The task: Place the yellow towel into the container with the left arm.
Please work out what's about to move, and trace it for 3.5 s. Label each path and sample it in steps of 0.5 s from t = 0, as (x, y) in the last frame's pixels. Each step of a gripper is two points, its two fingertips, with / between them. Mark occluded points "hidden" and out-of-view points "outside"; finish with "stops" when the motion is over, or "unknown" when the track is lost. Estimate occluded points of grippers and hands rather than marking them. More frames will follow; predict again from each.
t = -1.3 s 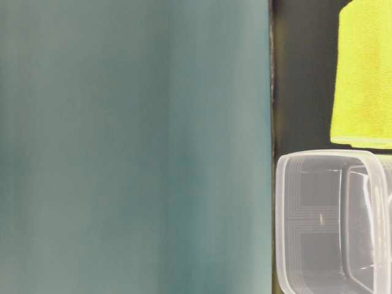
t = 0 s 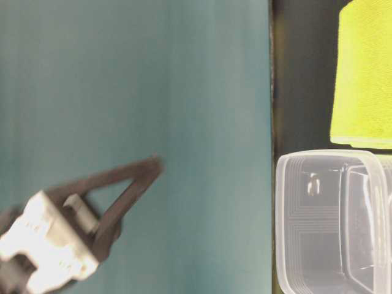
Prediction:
yellow towel: (370, 73) (370, 73) (370, 73) (372, 71) (311, 79) (224, 158) (259, 226) (307, 231)
black robot gripper: (157, 160)/(161, 167) (247, 116)/(249, 126) (337, 72)/(337, 85) (391, 44)/(391, 56) (306, 67)/(306, 75) (191, 159)/(191, 165) (229, 225)/(230, 231) (268, 229)/(281, 241)

